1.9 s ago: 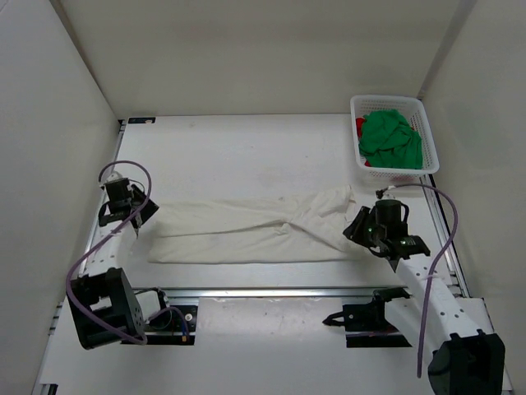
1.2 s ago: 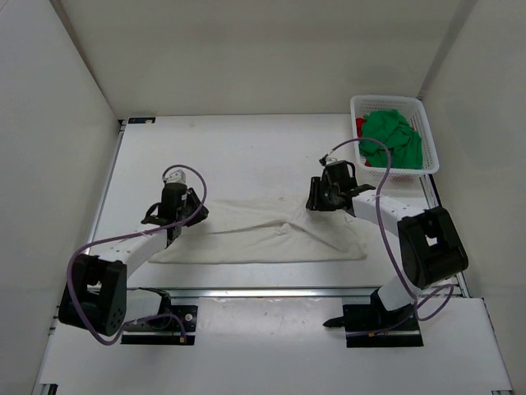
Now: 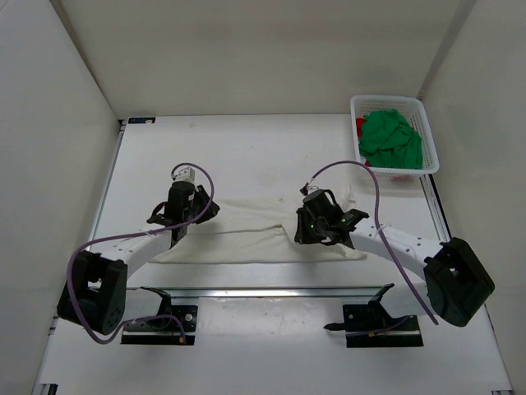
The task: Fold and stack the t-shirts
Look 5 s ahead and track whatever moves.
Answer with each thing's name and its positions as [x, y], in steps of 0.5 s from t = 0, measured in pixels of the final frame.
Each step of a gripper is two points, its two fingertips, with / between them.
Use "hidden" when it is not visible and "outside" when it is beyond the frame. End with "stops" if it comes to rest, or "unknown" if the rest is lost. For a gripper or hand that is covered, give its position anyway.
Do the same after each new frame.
white t-shirt: [258, 229] [258, 229] [258, 229] [258, 229] [258, 228] [259, 227] [252, 193] [250, 181] [250, 181] [263, 189] [272, 195]
robot's left gripper: [213, 209]/[218, 207] [215, 195]/[221, 193] [233, 207]/[239, 206] [219, 210]/[224, 207] [216, 205]/[221, 201] [238, 208]/[243, 207] [233, 209]/[239, 208] [217, 204]/[223, 202] [216, 206]/[223, 205] [225, 215]/[232, 214] [219, 221]/[228, 220]
robot's right gripper: [295, 239]/[298, 239] [302, 226]/[307, 227] [345, 197]/[353, 202] [350, 198]/[352, 200] [345, 189]/[351, 192] [316, 223]/[317, 223] [281, 147]/[283, 147] [252, 199]/[260, 198] [247, 217]/[254, 218] [285, 213]/[286, 213] [290, 229]/[292, 230]

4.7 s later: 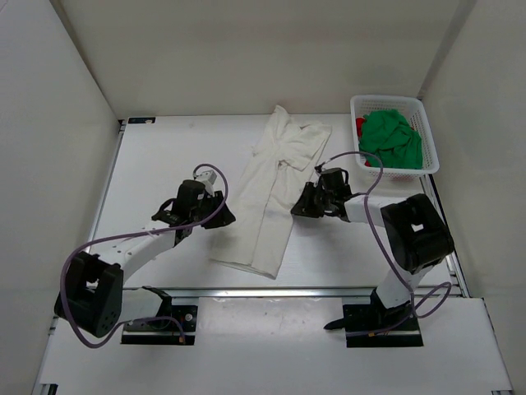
white t-shirt: [270, 194] [274, 195] [286, 197] [286, 198] [287, 201] [289, 193] [292, 179] [293, 178] [292, 179] [284, 186] [277, 193]
robot's left gripper: [227, 219]/[235, 218] [217, 228]/[226, 228] [229, 253]/[240, 255] [238, 265]/[246, 267] [238, 279]/[238, 279] [248, 226]/[248, 226] [257, 178]/[257, 178] [250, 175]/[258, 173] [261, 199]/[265, 199] [251, 231]/[256, 230] [231, 241]/[241, 241]
robot's right gripper: [291, 211]/[295, 212] [296, 229]/[298, 230] [316, 238]/[324, 241] [305, 272]/[310, 273] [302, 289]/[303, 289] [320, 237]/[321, 238] [324, 193]/[325, 194] [325, 180]/[332, 184] [306, 203]/[308, 203] [309, 232]/[311, 233] [314, 234]/[322, 236]

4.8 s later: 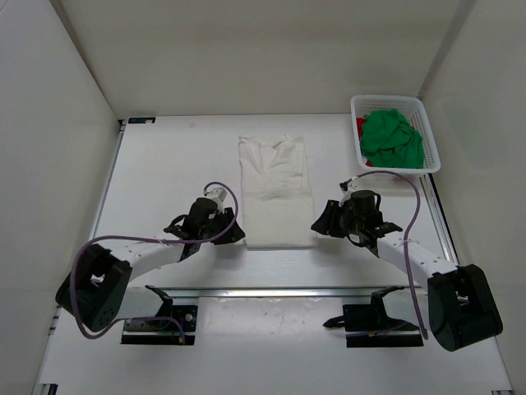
white t-shirt: [277, 193] [277, 193] [277, 195] [277, 196] [273, 195] [270, 190] [270, 179] [270, 179] [271, 183] [269, 182] [264, 178]
robot's left gripper: [236, 235]/[245, 235] [241, 242]/[252, 242] [241, 243]/[252, 241] [245, 253]/[245, 253] [236, 229]/[236, 229] [239, 166]/[239, 166] [225, 155]/[232, 151] [244, 193]/[249, 191] [253, 183]/[259, 180] [244, 170]/[248, 168] [230, 164]/[238, 156]
robot's right gripper: [312, 227]/[319, 228] [310, 239]/[317, 241] [311, 240]/[316, 241] [309, 254]/[310, 254] [308, 233]/[310, 233] [307, 162]/[308, 163] [306, 143]/[312, 145] [300, 194]/[302, 195] [302, 195]/[304, 195] [298, 194]/[300, 194] [301, 202]/[302, 202]

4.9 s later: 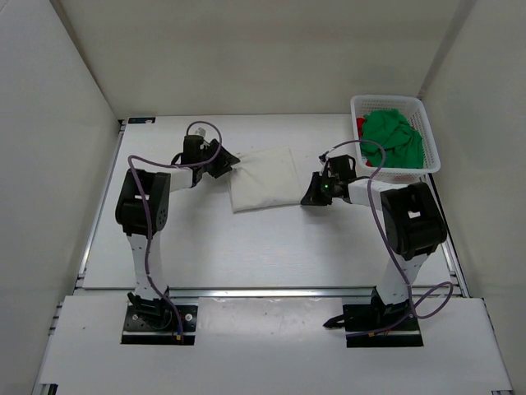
white t-shirt: [265, 179] [261, 169] [257, 159] [248, 149] [184, 144] [157, 142] stops
green t-shirt: [391, 141] [391, 141] [391, 141] [391, 141] [391, 141] [391, 141] [391, 141] [391, 141] [391, 141] [377, 145] [318, 164]
robot's left gripper: [232, 167]/[239, 160] [219, 161]/[229, 155] [241, 176]/[242, 176] [221, 133]/[221, 133] [139, 161]/[141, 155] [140, 171]/[147, 152] [215, 141]/[235, 135] [262, 228]/[275, 230] [277, 249]/[288, 252] [275, 247]/[285, 249] [259, 211]/[270, 212]
robot's right gripper: [301, 202]/[303, 202] [295, 195]/[305, 197] [289, 215]/[299, 217] [292, 223]/[301, 224] [286, 228]/[295, 229] [286, 227]/[297, 228] [308, 158]/[310, 158] [389, 136]/[399, 141] [387, 132]/[398, 137] [389, 126]/[391, 126] [371, 71]/[374, 71]

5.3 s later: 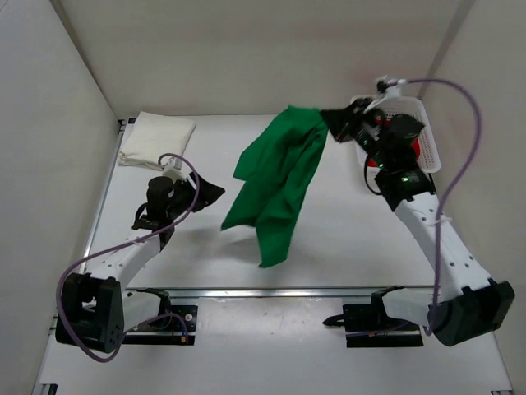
green t-shirt: [278, 177] [262, 210] [259, 222] [259, 227] [245, 202] [245, 183] [267, 189] [273, 197] stops
robot's left gripper: [214, 194]/[224, 190] [204, 212]/[218, 208] [194, 230]/[213, 227] [207, 233]/[207, 233] [205, 166]/[205, 166] [158, 113]/[158, 113] [176, 177]/[176, 177] [187, 211]/[190, 210] [181, 214]/[202, 205] [181, 218]/[198, 208] [173, 219]/[188, 208]
robot's right gripper: [321, 111]/[323, 110] [294, 191]/[298, 191] [272, 219]/[285, 213] [284, 219]/[286, 218] [289, 170]/[291, 169] [327, 157]/[330, 156] [346, 119]/[348, 119] [314, 130]/[320, 131] [307, 248]/[317, 247] [298, 248]/[308, 247] [311, 243]/[313, 243]

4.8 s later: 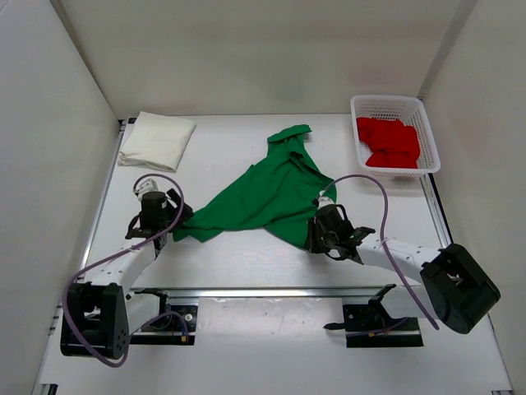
green t-shirt: [273, 197] [274, 197] [283, 201] [294, 207] [283, 197] [258, 184] [253, 207] [252, 212] [249, 209] [245, 202] [245, 203]
robot's left gripper: [173, 220]/[190, 208] [172, 225]/[187, 214] [179, 218]/[196, 209] [234, 208]/[250, 204] [248, 194]/[248, 194] [219, 144]/[219, 144] [200, 168]/[200, 168] [196, 197]/[196, 197] [222, 184]/[222, 184] [216, 183]/[228, 179] [182, 212]/[190, 205]
robot's right gripper: [305, 245]/[308, 245] [323, 242]/[325, 242] [363, 210]/[365, 211] [340, 224]/[342, 224] [340, 219]/[342, 220] [333, 219]/[335, 219] [339, 223]/[341, 223] [343, 223]/[345, 223] [339, 227]/[341, 227] [338, 224]/[340, 225] [332, 225]/[334, 225]

